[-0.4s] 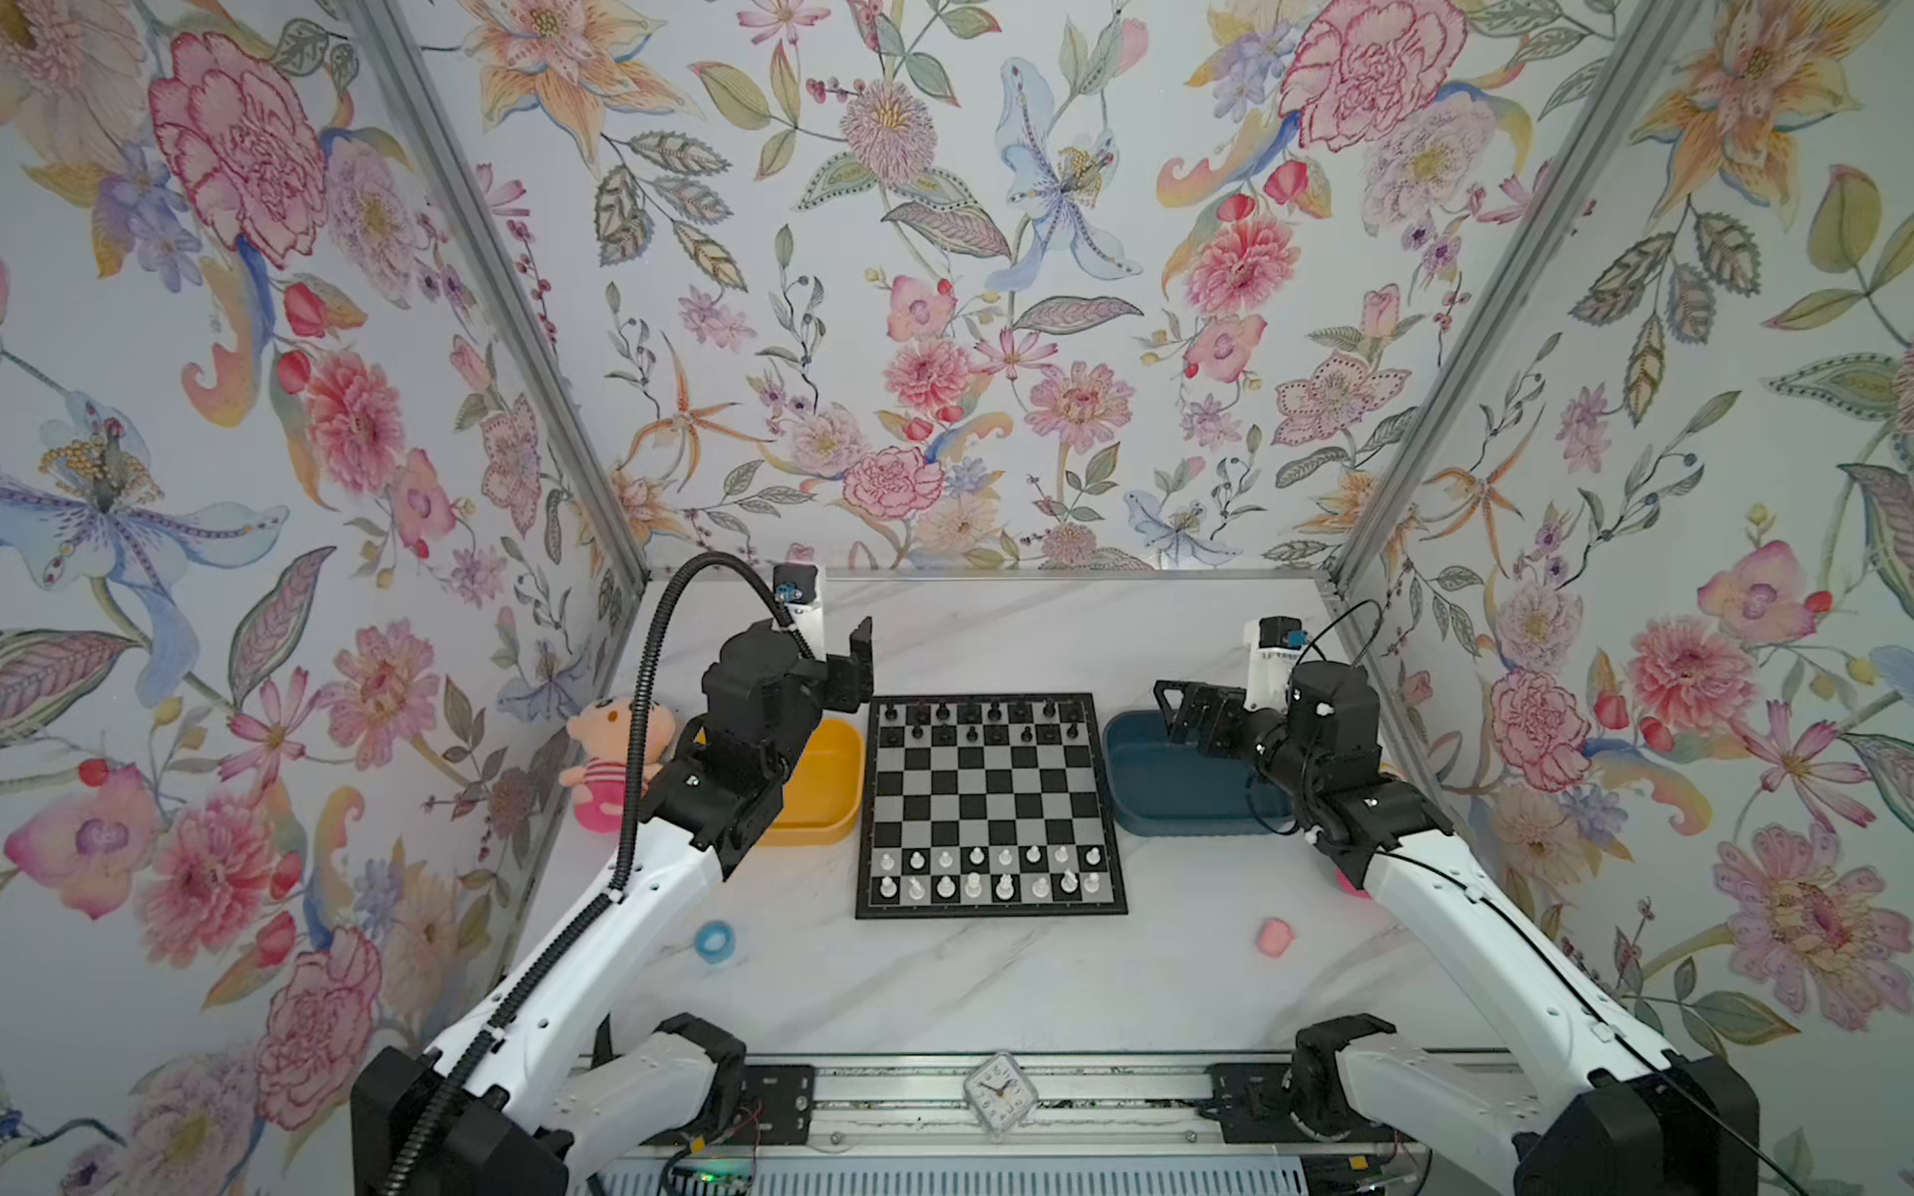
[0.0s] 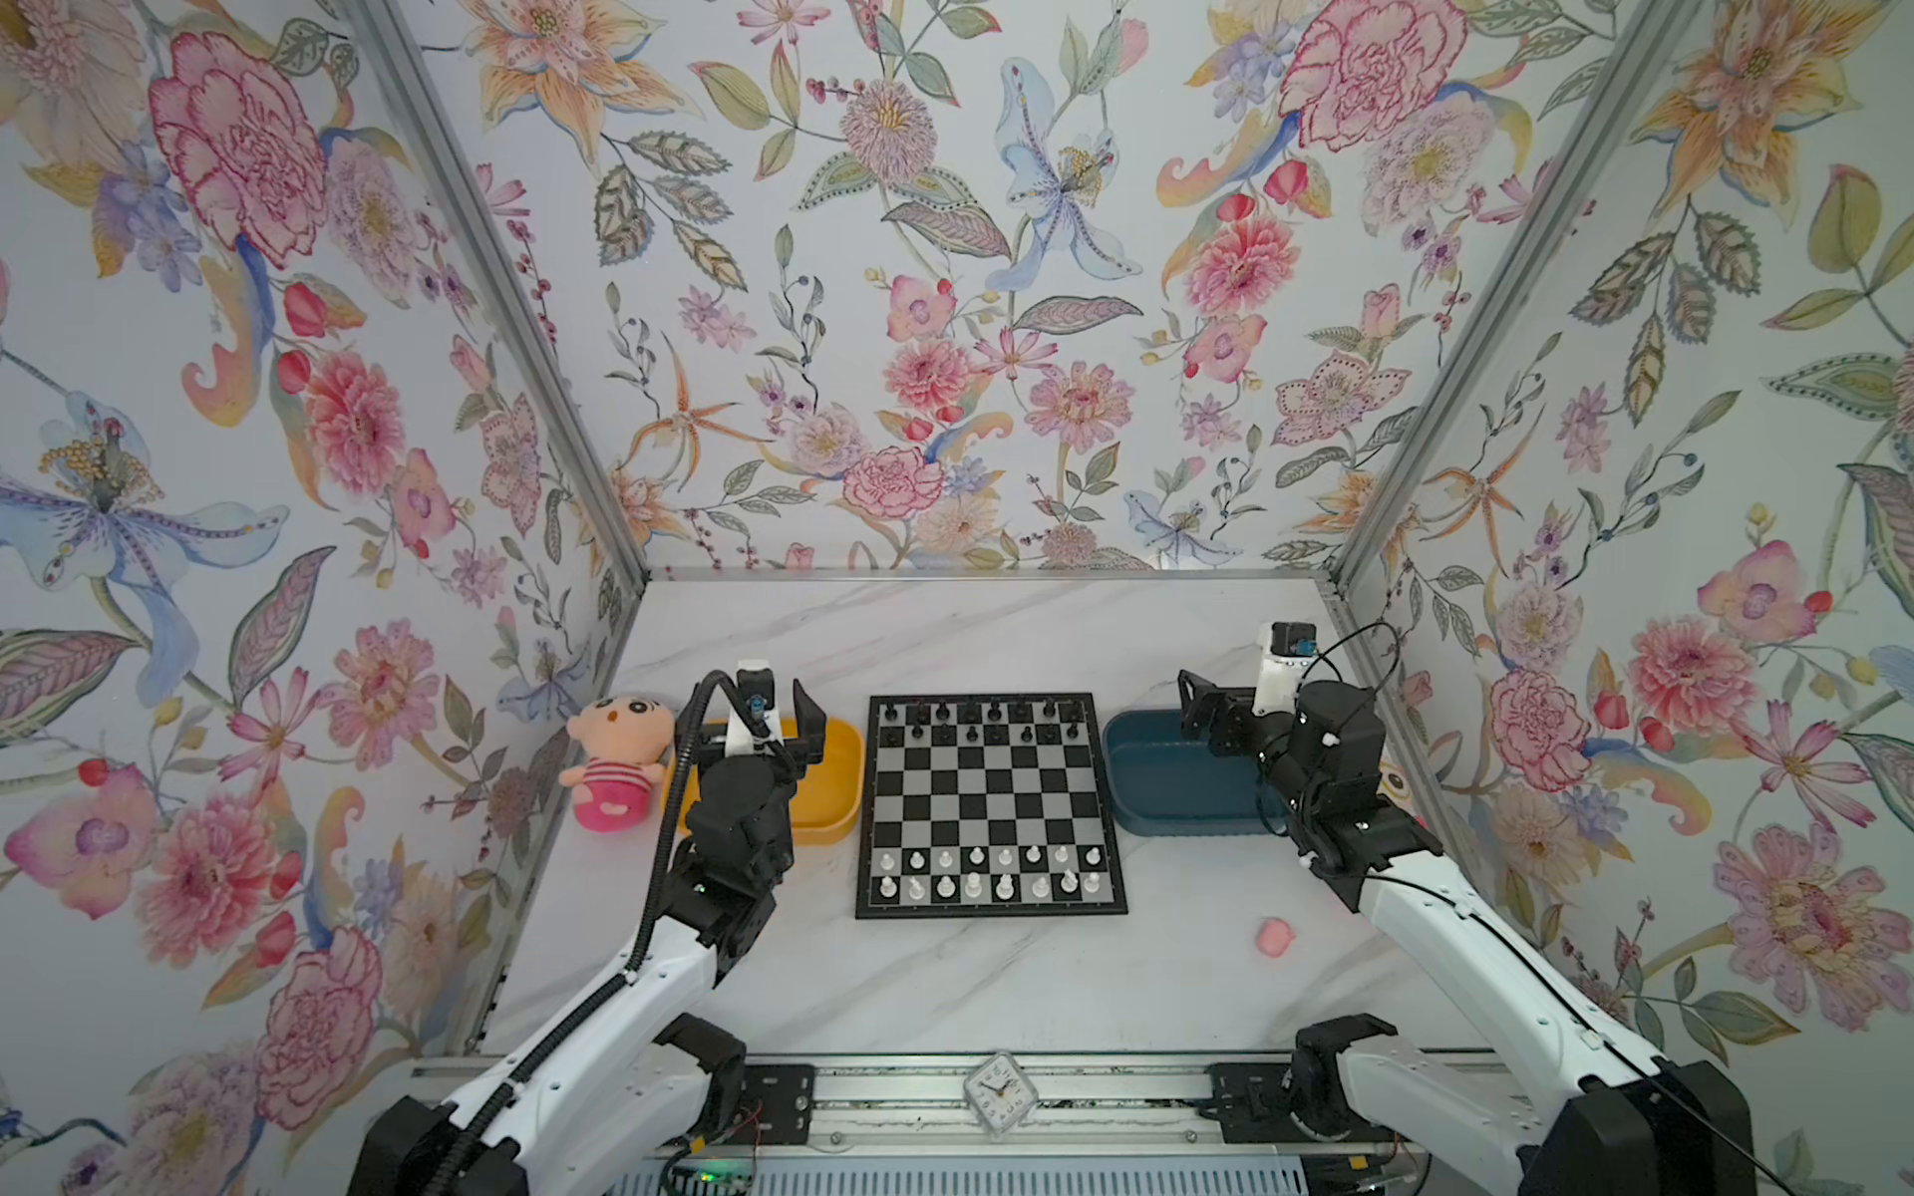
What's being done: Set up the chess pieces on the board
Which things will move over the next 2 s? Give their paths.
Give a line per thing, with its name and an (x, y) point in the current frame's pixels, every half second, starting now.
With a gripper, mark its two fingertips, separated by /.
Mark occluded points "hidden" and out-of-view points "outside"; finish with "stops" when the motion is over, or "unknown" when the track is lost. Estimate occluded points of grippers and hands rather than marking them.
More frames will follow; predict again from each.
robot's left gripper: (703, 690)/(795, 686) (633, 770)/(722, 747) (658, 769)/(743, 754) (680, 781)/(760, 773) (677, 745)/(757, 734)
robot's right gripper: (1183, 675)/(1259, 675) (1177, 711)/(1254, 701) (1184, 719)/(1261, 706) (1202, 737)/(1279, 729) (1211, 741)/(1285, 737)

